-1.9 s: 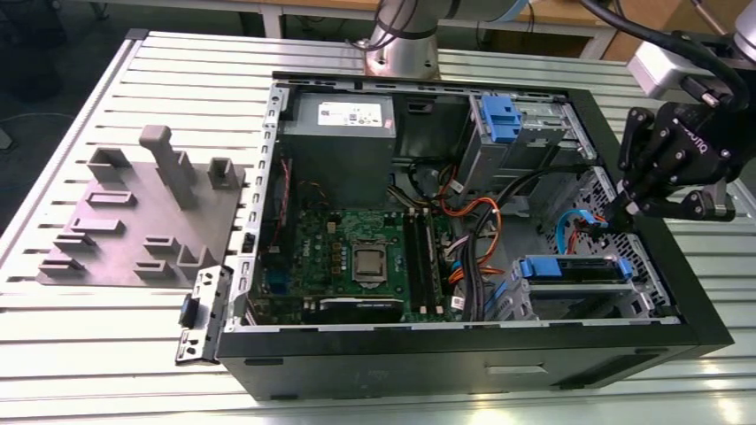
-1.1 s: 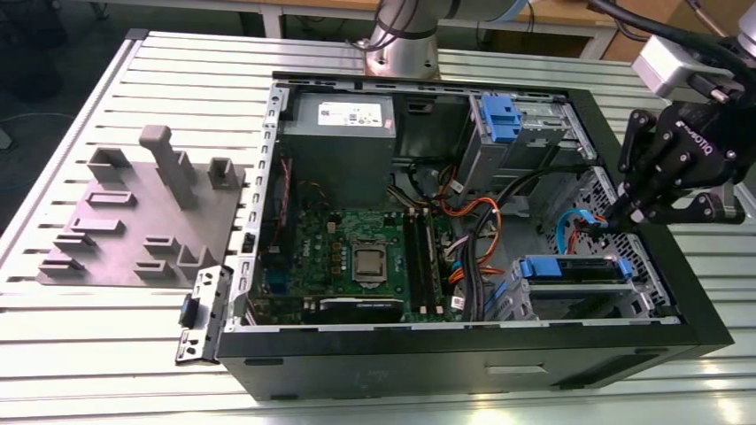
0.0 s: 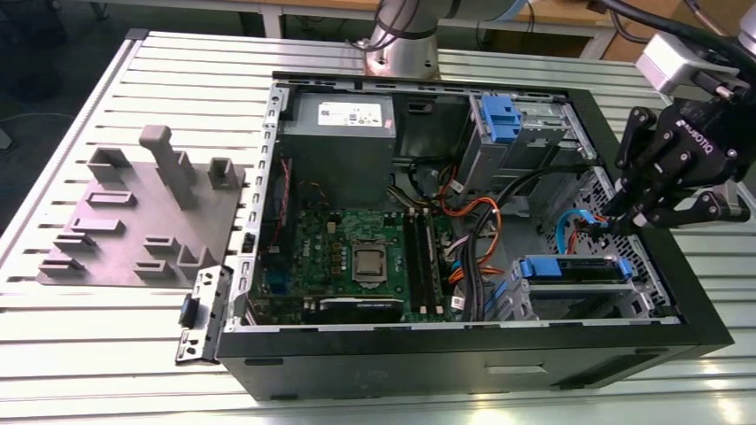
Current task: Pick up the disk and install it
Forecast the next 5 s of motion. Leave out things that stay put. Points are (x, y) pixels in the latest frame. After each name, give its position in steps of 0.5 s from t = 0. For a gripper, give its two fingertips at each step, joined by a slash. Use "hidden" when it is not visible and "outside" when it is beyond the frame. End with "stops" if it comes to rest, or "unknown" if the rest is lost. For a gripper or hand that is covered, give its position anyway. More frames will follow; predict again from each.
gripper: (613, 214)/(622, 231) (612, 214)/(621, 230) (611, 213)/(620, 230) (610, 214)/(620, 230) (610, 215)/(619, 231) (610, 219)/(616, 230) (611, 222)/(614, 227) (608, 222)/(611, 227) (607, 223)/(610, 228) (607, 228)/(610, 233) (610, 237)/(612, 242)

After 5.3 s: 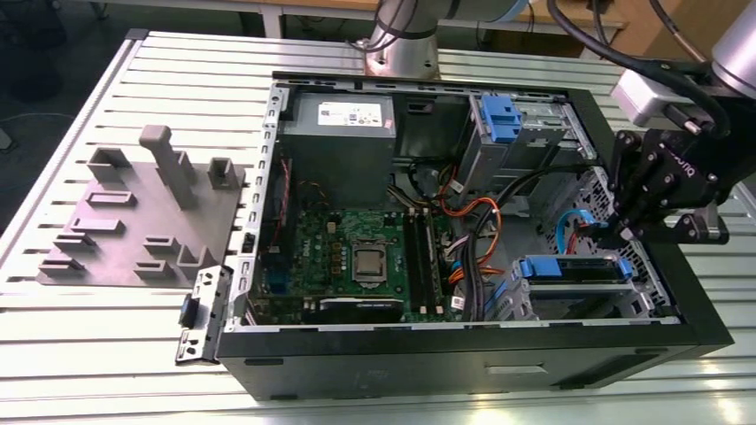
gripper: (608, 238)/(611, 244) (607, 241)/(610, 246) (607, 246)/(609, 252) (605, 246)/(608, 252) (605, 246)/(608, 252) (605, 246)/(608, 252) (605, 246)/(608, 252) (605, 248)/(608, 253) (602, 249)/(605, 255) stops

